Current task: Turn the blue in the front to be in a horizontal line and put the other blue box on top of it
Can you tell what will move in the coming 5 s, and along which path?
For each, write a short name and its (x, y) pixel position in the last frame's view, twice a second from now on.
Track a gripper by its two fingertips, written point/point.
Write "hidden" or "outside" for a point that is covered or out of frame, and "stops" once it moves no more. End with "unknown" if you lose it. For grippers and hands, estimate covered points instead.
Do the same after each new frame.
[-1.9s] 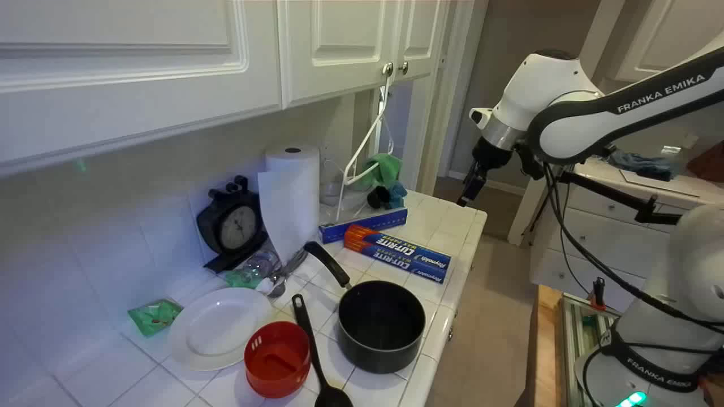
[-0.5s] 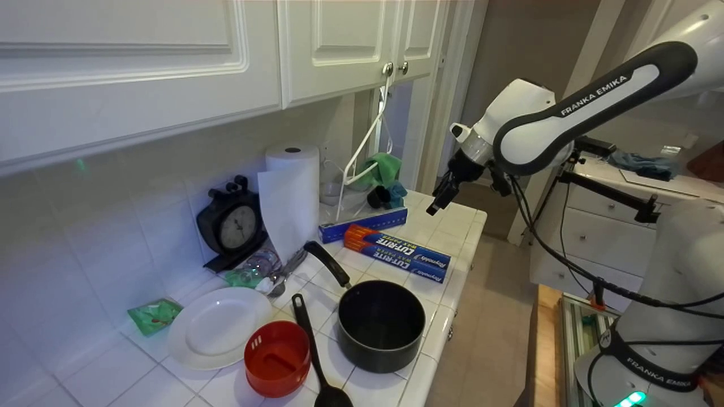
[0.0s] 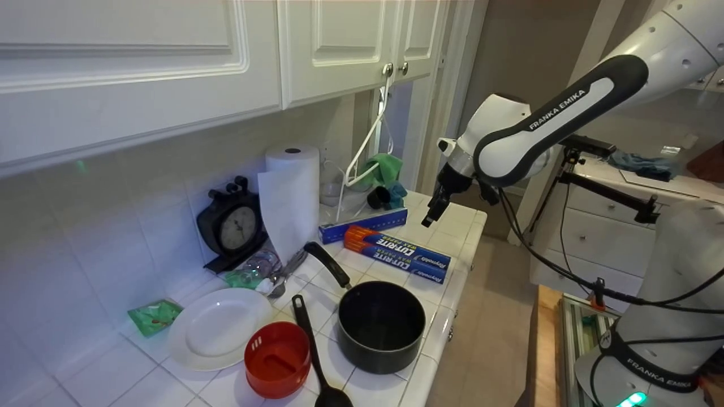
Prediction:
blue and orange Cut-Rite wax paper box: (397, 253) (397, 253) (397, 253) (397, 253) (397, 253) (397, 253) (398, 253) (399, 252) (401, 252) (408, 251) (418, 250)
gripper: (430, 207)/(425, 224) (423, 220)/(416, 236) (421, 231)/(413, 246) (413, 235)/(403, 250) (408, 240)/(399, 255) (405, 244)/(399, 256) (403, 246)/(400, 253) (405, 247)/(402, 253) (406, 247)/(402, 253) (414, 245)/(406, 250) (423, 246)/(413, 250)

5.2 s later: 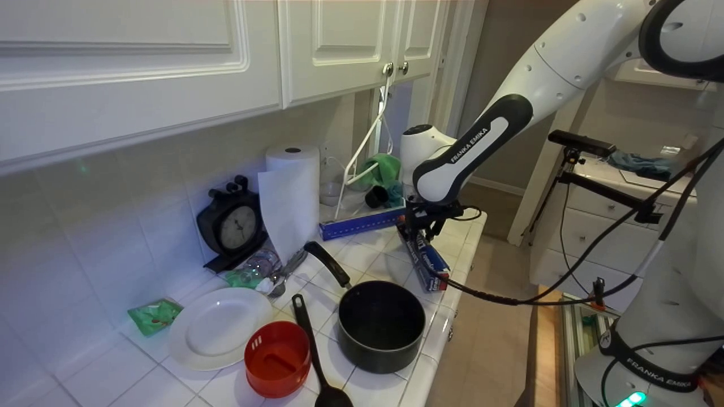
gripper: (427, 246)/(416, 248) (430, 245)/(418, 244) (428, 241)/(417, 239) (427, 239)/(413, 236) (431, 233)/(404, 228) (425, 221)/(400, 211) (417, 221)/(396, 208) (404, 221)/(385, 206) (396, 225)/(377, 208) (392, 223)/(374, 205) (389, 225)/(372, 208)

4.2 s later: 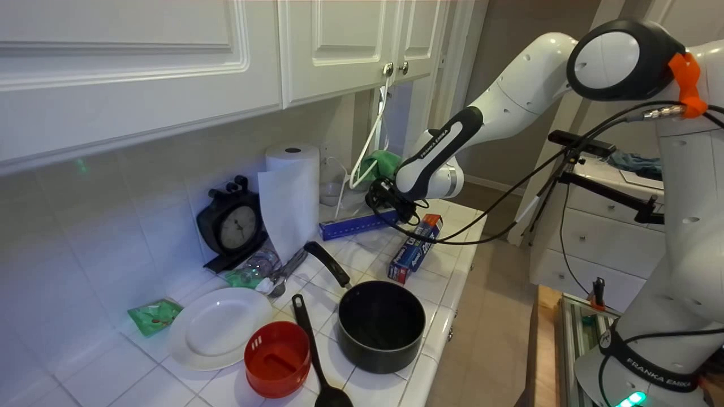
white plastic hanger: (371, 141) (371, 141) (370, 141) (370, 141) (370, 141) (370, 141) (368, 140) (366, 139) (363, 137) (359, 135) (356, 134)
green cloth: (380, 168) (379, 168) (378, 167) (377, 166) (376, 169) (376, 172) (376, 172) (377, 173) (376, 173) (369, 174) (365, 174)
gripper: (394, 224)/(375, 207) (391, 223)/(374, 206) (389, 226)/(371, 209) (391, 231)/(372, 216) (400, 225)/(379, 214) (399, 218)/(376, 211) (394, 217)/(371, 213) (396, 219)/(374, 216) (400, 217)/(376, 214) (399, 225)/(374, 219) (388, 225)/(365, 217)

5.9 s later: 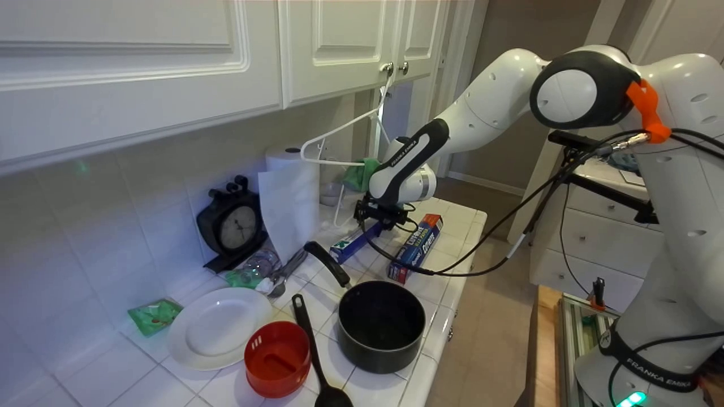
long dark blue box: (361, 236) (362, 237) (366, 236) (371, 231) (380, 225) (391, 225) (403, 226) (413, 226) (417, 228) stops
white plastic hanger: (355, 135) (355, 135) (358, 136) (356, 136) (361, 137) (363, 137) (365, 138) (366, 138) stops
green cloth: (363, 175) (362, 175) (363, 175) (364, 173) (371, 171) stops
gripper: (378, 234)/(360, 228) (373, 231)/(362, 227) (376, 231)/(366, 227) (380, 226)/(371, 223) (389, 221)/(380, 218) (398, 221)/(389, 217) (409, 222)/(399, 219) (420, 223)/(409, 219) (425, 224)/(415, 221) (428, 227)/(418, 223) (430, 228)/(419, 225)

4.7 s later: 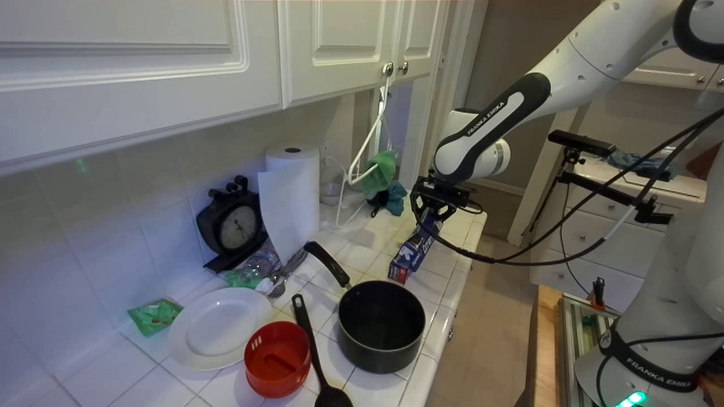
gripper: (429, 227)/(419, 224) (430, 229)/(419, 225) (431, 231)/(420, 228) (430, 232)/(420, 229) (429, 231)/(419, 228) (428, 231)/(418, 227) (428, 232)/(416, 228) (435, 233)/(410, 224) (436, 231)/(409, 222) (436, 223)/(409, 214) (449, 220)/(419, 215)

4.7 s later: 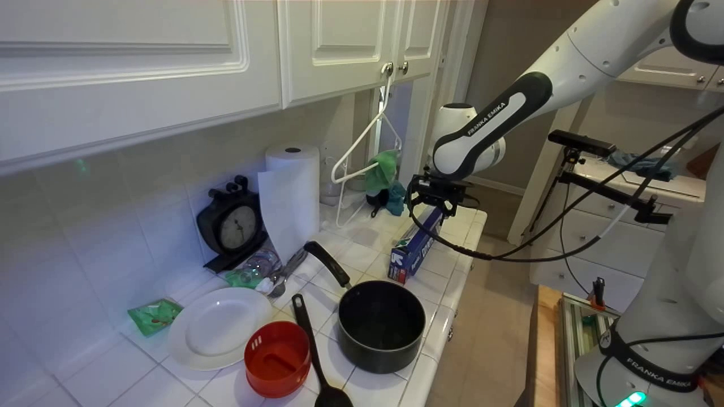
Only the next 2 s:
gripper: (440, 223)/(412, 215) (450, 216)/(420, 211) (449, 201)/(420, 202) (449, 190)/(424, 197) (453, 184)/(433, 195)

